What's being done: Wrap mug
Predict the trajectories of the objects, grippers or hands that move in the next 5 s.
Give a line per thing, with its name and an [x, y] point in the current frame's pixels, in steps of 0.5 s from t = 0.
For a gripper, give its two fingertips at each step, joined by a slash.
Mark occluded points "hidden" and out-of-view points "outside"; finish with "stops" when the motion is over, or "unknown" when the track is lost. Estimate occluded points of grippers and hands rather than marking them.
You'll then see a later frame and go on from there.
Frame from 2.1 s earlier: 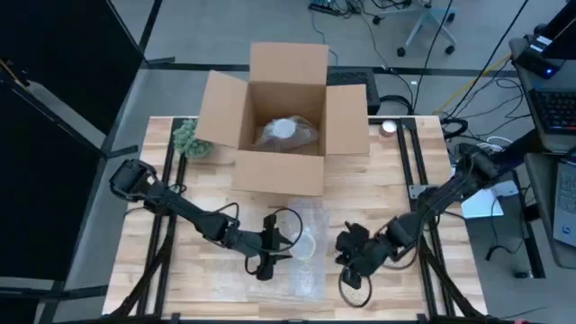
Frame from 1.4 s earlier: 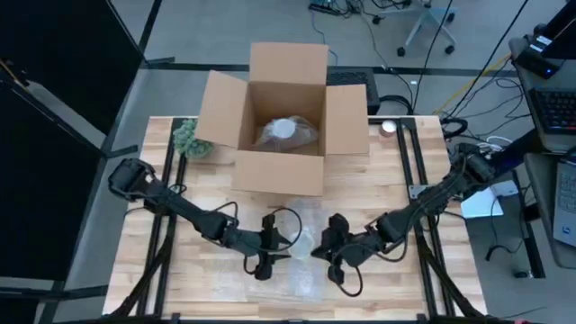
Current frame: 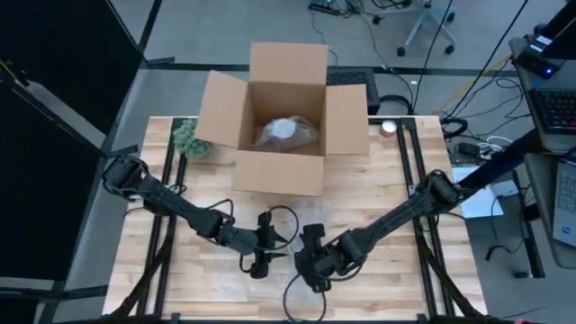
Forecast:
right gripper: [296, 255]/[298, 262] [292, 255]/[293, 260] [292, 255]/[293, 260] [292, 256]/[293, 260] [291, 256]/[291, 260] [291, 253]/[291, 260] [295, 242]/[292, 262] [297, 241]/[292, 261] [295, 243]/[291, 261] [292, 254]/[291, 259] [291, 254]/[290, 259]

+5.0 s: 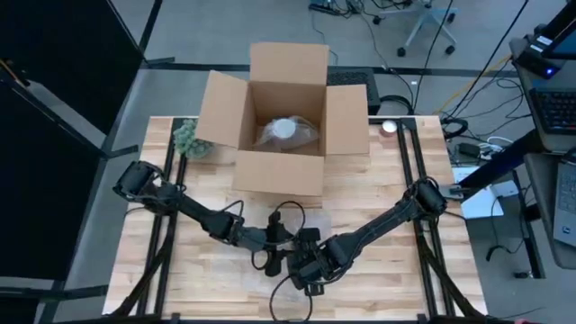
left gripper: [299, 238]/[297, 253] [298, 237]/[295, 251] [296, 239]/[293, 253] [297, 238]/[294, 252] [304, 240]/[302, 254] [306, 243]/[306, 257] [304, 241]/[304, 255] [280, 237]/[279, 250] [264, 232]/[266, 246] [269, 216]/[273, 230] [279, 213]/[281, 227]
right gripper: [291, 254]/[290, 259] [298, 234]/[293, 254] [301, 251]/[300, 261] [313, 257]/[311, 265] [311, 257]/[310, 265] [311, 257]/[310, 265] [314, 254]/[312, 265] [319, 249]/[316, 263] [312, 247]/[309, 262] [304, 251]/[302, 267] [299, 252]/[298, 268]

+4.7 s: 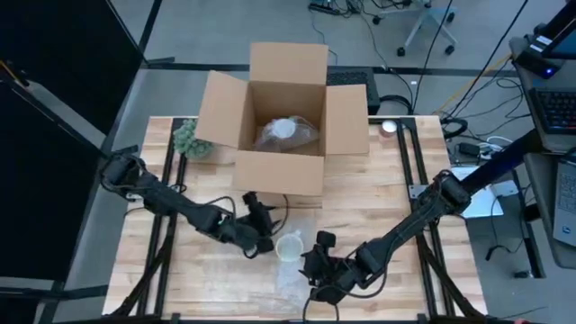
left gripper: [277, 207]/[281, 221] [279, 216]/[280, 231] [282, 226]/[280, 241] [284, 233]/[280, 248] [284, 233]/[280, 248] [284, 233]/[281, 248] [285, 232]/[282, 248] [287, 233]/[283, 248] [287, 241]/[283, 255] [284, 243]/[282, 258] [284, 247]/[281, 263]
right gripper: [301, 255]/[299, 271] [298, 251]/[297, 265] [295, 246]/[295, 260] [294, 243]/[294, 255] [296, 245]/[296, 252] [290, 242]/[290, 249] [285, 244]/[285, 251] [283, 246]/[283, 253] stops

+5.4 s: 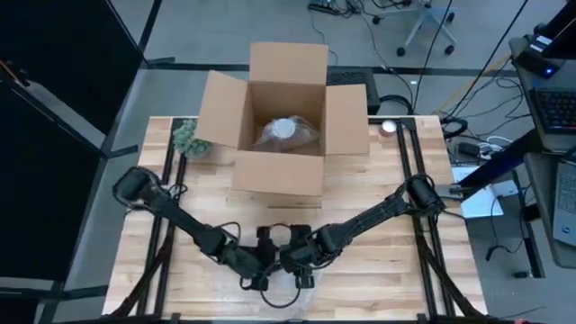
left gripper: [284, 248]/[280, 264] [286, 244]/[281, 261] [291, 242]/[286, 260] [291, 241]/[287, 258] [292, 242]/[289, 259] [294, 243]/[290, 259] stops
right gripper: [280, 252]/[280, 257] [280, 252]/[280, 257] [282, 251]/[282, 257] [282, 245]/[282, 258] [288, 246]/[286, 260] [289, 245]/[286, 260] [291, 236]/[287, 257] [296, 238]/[295, 253] [294, 234]/[292, 250] [291, 238]/[290, 252] [290, 242]/[288, 253]

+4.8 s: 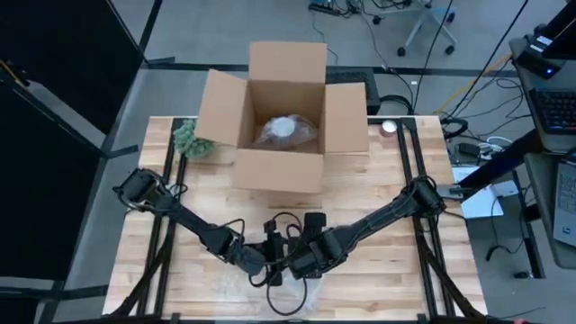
white mug: [291, 249] hidden hidden hidden hidden hidden hidden hidden [309, 248] stops
right gripper: [290, 241]/[288, 253] [291, 242]/[289, 253] [291, 244]/[290, 254] [292, 243]/[290, 253] [294, 253]/[293, 260] [292, 252]/[292, 259] [292, 250]/[290, 259] [296, 245]/[293, 261] [299, 252]/[297, 263] [301, 257]/[299, 269] [316, 268]/[314, 280]

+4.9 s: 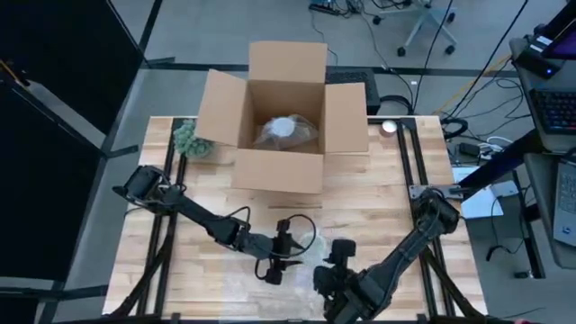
right gripper: [318, 270]/[316, 282] [308, 261]/[306, 273] [299, 255]/[298, 267] [298, 253]/[296, 267] [297, 251]/[296, 265] [296, 250]/[296, 264] [296, 250]/[295, 264] [295, 250]/[294, 264] [304, 259]/[303, 268] [304, 257]/[303, 268] [302, 251]/[300, 266]

